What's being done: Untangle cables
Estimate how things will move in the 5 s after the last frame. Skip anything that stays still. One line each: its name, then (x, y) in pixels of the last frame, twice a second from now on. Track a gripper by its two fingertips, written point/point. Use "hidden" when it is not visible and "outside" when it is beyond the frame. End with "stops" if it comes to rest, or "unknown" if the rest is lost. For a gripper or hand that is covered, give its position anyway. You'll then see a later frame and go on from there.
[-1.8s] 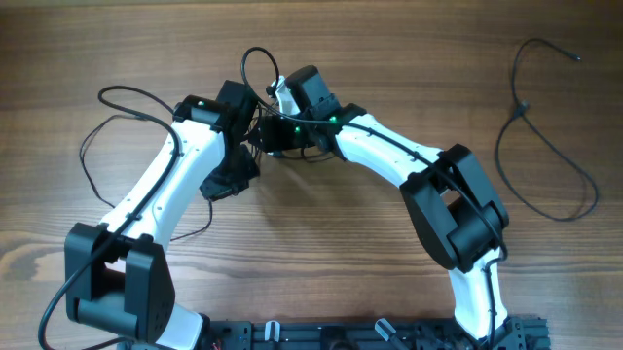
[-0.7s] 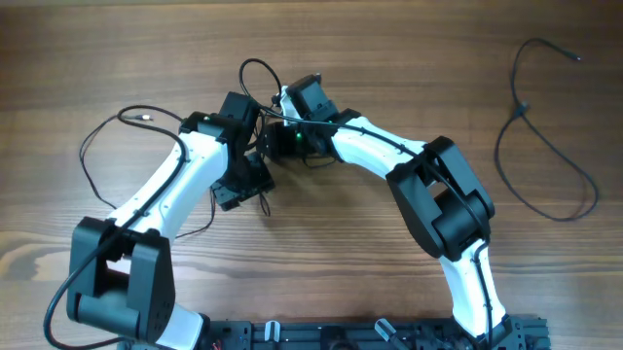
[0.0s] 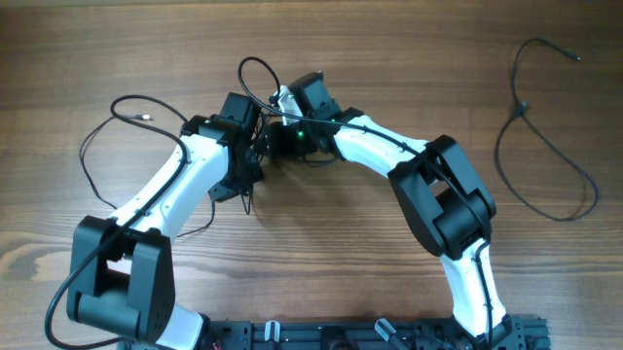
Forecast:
thin black cable: (185, 170) (185, 170) (185, 170) (185, 170) (185, 170) (185, 170) (187, 167) (193, 159) (262, 139) (375, 112) (354, 165)
black cable with silver USB plug: (278, 146) (279, 146) (282, 145) (289, 144) (286, 145) (282, 145) (280, 147) (278, 150) (273, 152) (267, 154) (267, 154)
robot's left gripper: (238, 188)/(239, 188) (237, 187)/(240, 186) (235, 195)/(237, 194) (239, 189)/(239, 189) (239, 190)/(239, 190) (239, 190)/(239, 190) (238, 189)/(238, 189) (217, 192)/(217, 192) (193, 161)/(194, 161) (189, 161)/(189, 160) (197, 160)/(198, 159)
robot's right gripper: (255, 150)/(265, 149) (261, 148)/(272, 149) (265, 102)/(278, 105) (280, 131)/(291, 135) (262, 145)/(271, 147) (253, 155)/(262, 157) (241, 158)/(249, 159) (272, 134)/(272, 134) (358, 18)/(358, 18) outside (409, 67)/(409, 67)

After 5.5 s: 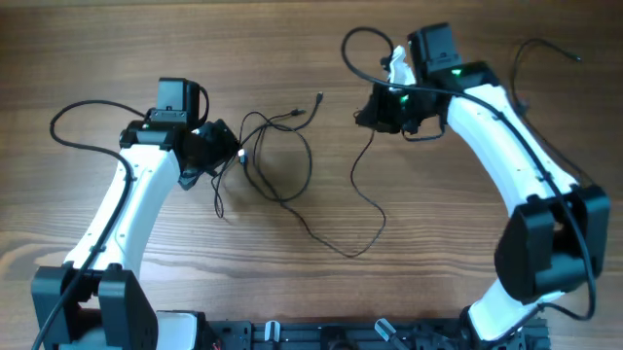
thin black cable: (323, 187) (323, 188) (323, 189) (323, 188) (325, 187) (331, 191) (337, 195) (346, 198) (357, 176) (395, 154) (440, 145)
robot's left gripper: (199, 170)/(232, 146) (200, 153)/(233, 129) (191, 154)/(225, 126) (157, 168)/(187, 131) (160, 174)/(189, 136) stops
robot's right gripper: (358, 121)/(359, 121) (362, 124)/(391, 131) (308, 142)/(338, 139) (257, 152)/(281, 148) (248, 149)/(268, 151) (247, 149)/(258, 150) (266, 162)/(266, 162) (276, 173)/(276, 173) (294, 109)/(294, 109) (381, 59)/(381, 59) (421, 63)/(422, 63)

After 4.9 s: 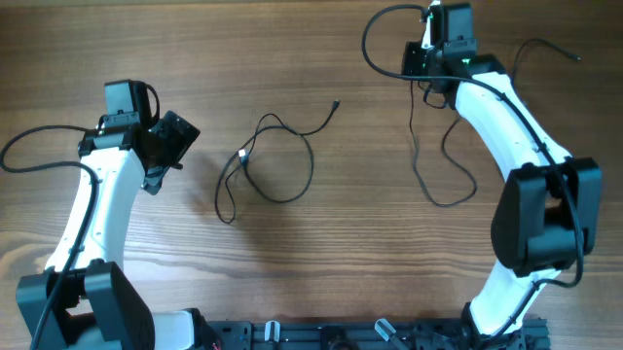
thin black cable: (438, 146) (446, 144) (444, 141) (444, 141) (440, 140) (433, 138) (426, 137) (444, 116) (481, 120) (510, 131) (532, 131)
robot's right gripper: (417, 57)/(417, 57) (411, 77)/(452, 77) (426, 112)/(465, 107) (421, 131)/(461, 135) (383, 137)/(421, 134) (379, 142)/(410, 139) (389, 139)/(391, 139) (421, 119)/(421, 119) (485, 78)/(485, 78) (471, 135)/(471, 135) (533, 139)/(533, 139)

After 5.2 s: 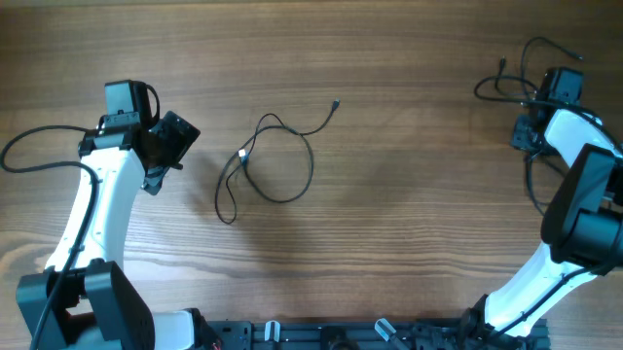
black cable with silver USB plug: (270, 161) (270, 161) (270, 161) (270, 161) (270, 161) (277, 149) (284, 136) (273, 112) (259, 96) (283, 138) (284, 147)
robot's left gripper: (161, 174)/(189, 136) (161, 174)/(189, 136) (161, 174)/(189, 136) (162, 184)/(192, 147) (204, 178)/(232, 161) (223, 221)/(241, 216) (241, 199)/(241, 199) outside (259, 63)/(259, 63) (282, 159)/(283, 159) (302, 194)/(319, 195)
robot's right gripper: (537, 143)/(541, 144) (493, 104)/(533, 117) (396, 96)/(397, 96) (330, 97)/(369, 104) (342, 102)/(382, 110) (343, 103)/(383, 110) (341, 103)/(381, 111) (314, 80)/(339, 100) (319, 92)/(342, 123) (333, 105)/(363, 130) (389, 103)/(421, 129)

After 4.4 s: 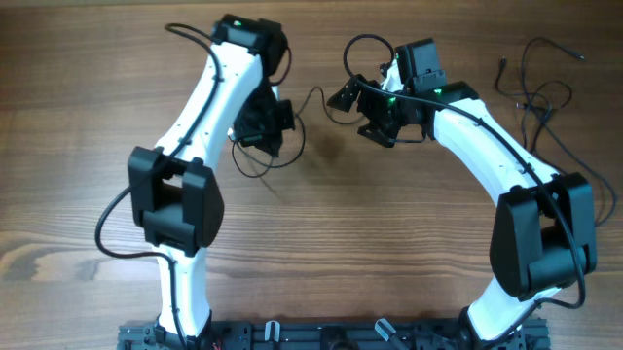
black cable with silver USB plug: (282, 136) (283, 145) (285, 155) (286, 160) (286, 160) (285, 157) (285, 153) (285, 149) (286, 149) (287, 162) (297, 157)
robot's left gripper: (277, 155)/(277, 155) (302, 186)/(308, 187) (281, 166)/(316, 162) (200, 131)/(236, 107) (192, 130)/(227, 104) stops
robot's right gripper: (330, 104)/(359, 130) (372, 105)/(404, 128) (380, 110)/(413, 132) (326, 115)/(348, 120) (313, 90)/(341, 89) (309, 128)/(334, 127) (287, 117)/(291, 115) (282, 117)/(301, 102) (301, 118)/(301, 118) (290, 154)/(314, 135) (307, 150)/(307, 149)

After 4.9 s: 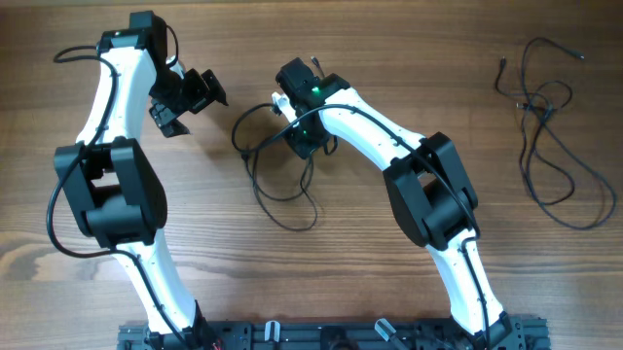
black cable with silver USB plug: (285, 165) (344, 126) (403, 87) (442, 79) (427, 117) stops
robot's right gripper: (304, 147)/(305, 147) (299, 99)/(299, 99) (399, 29)/(399, 29) (472, 54)/(472, 54) (455, 99)/(456, 99) (460, 98)/(466, 97) (442, 102)/(484, 103) (431, 82)/(472, 84) (433, 63)/(473, 64) stops

